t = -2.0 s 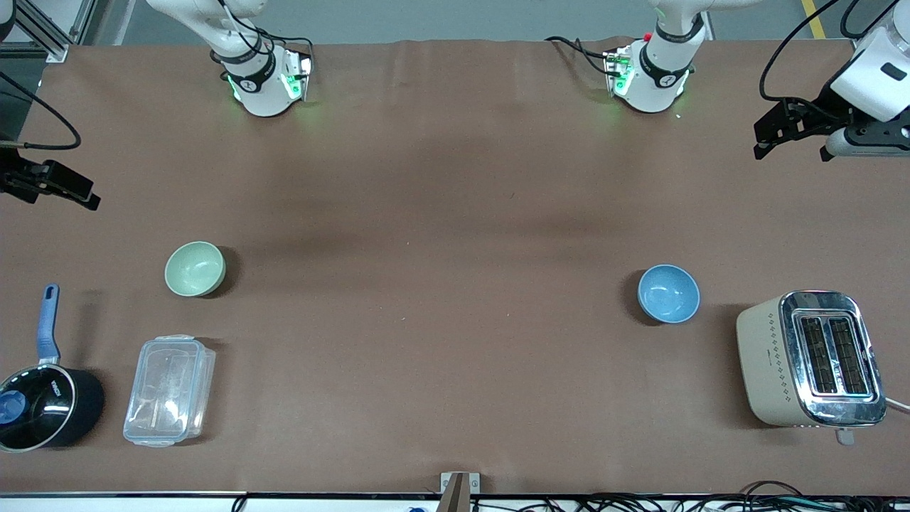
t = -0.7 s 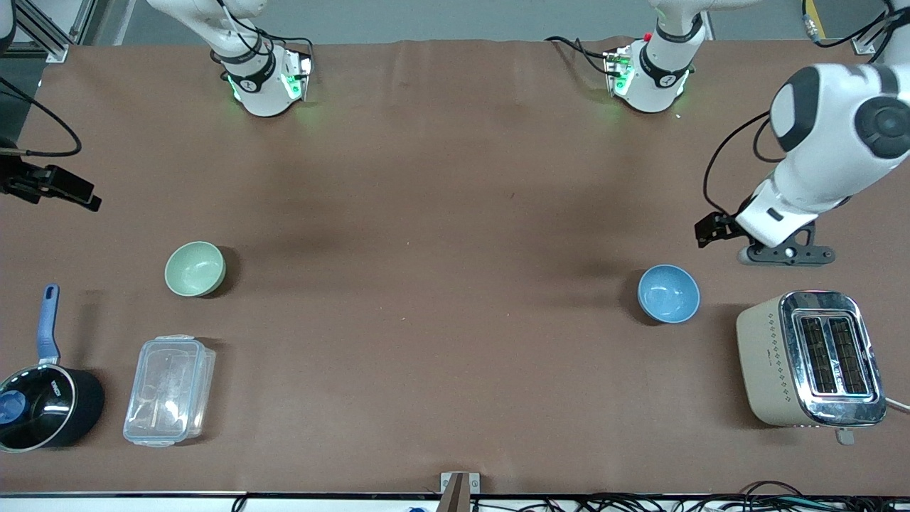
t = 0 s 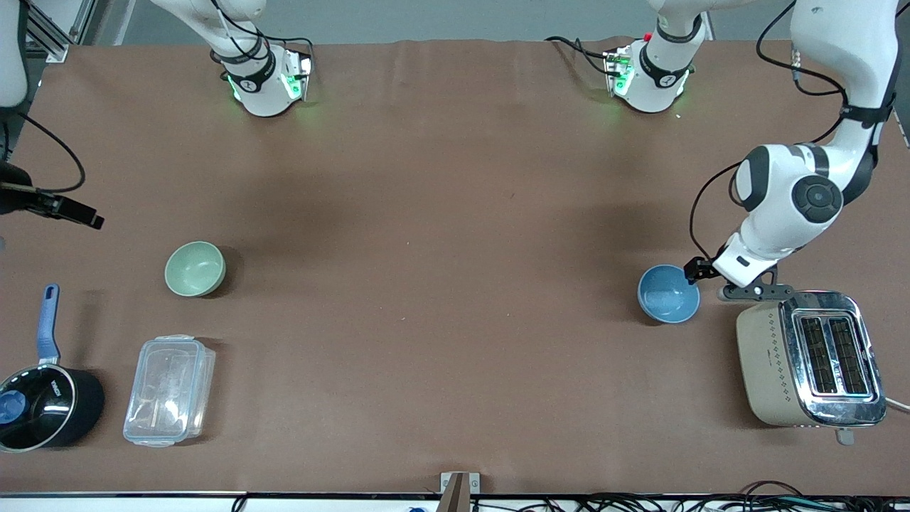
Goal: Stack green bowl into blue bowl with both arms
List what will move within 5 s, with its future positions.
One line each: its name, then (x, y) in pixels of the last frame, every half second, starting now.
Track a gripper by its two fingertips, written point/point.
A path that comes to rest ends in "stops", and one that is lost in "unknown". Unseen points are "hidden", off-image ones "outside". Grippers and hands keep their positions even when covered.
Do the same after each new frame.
green bowl: (195, 269) (195, 269) (195, 269) (195, 269) (195, 269) (198, 267) (199, 266) (185, 263) (187, 239) (286, 236) (388, 253)
blue bowl: (668, 293) (668, 293) (648, 290) (575, 278) (472, 255) (452, 253) (438, 252) stops
robot's left gripper: (691, 281)/(728, 281) (686, 288)/(703, 288) (681, 294)/(683, 294) (607, 279)/(608, 279) (500, 251)/(501, 251) (460, 245)/(463, 245) (468, 268)/(496, 263) (617, 277)/(666, 261) (736, 236)/(794, 224) (771, 190)/(834, 187) (757, 166)/(817, 165)
robot's right gripper: (53, 213)/(99, 223) (87, 231)/(127, 241) (118, 248)/(152, 257) (148, 257)/(176, 265) (166, 257)/(184, 262) (176, 259)/(179, 260) (176, 261)/(177, 261) (156, 261)/(158, 261) (143, 233)/(145, 233) (256, 228)/(259, 229) (361, 257)/(363, 257)

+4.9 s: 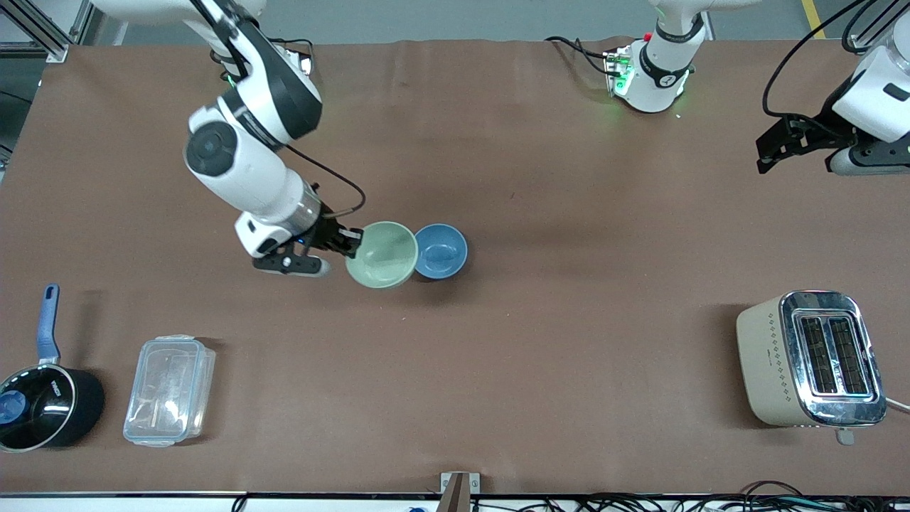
green bowl: (381, 255) (408, 249) (434, 245) (432, 243) (433, 245) stops
robot's right gripper: (349, 253)/(351, 253) (381, 255)/(382, 255) (407, 243)/(408, 243) (406, 244)/(407, 244) (405, 247)/(407, 247) (407, 251)/(409, 251) (403, 249)/(417, 249) (364, 242)/(404, 245) (260, 247)/(310, 255) (126, 229)/(182, 236) (32, 172)/(90, 179)

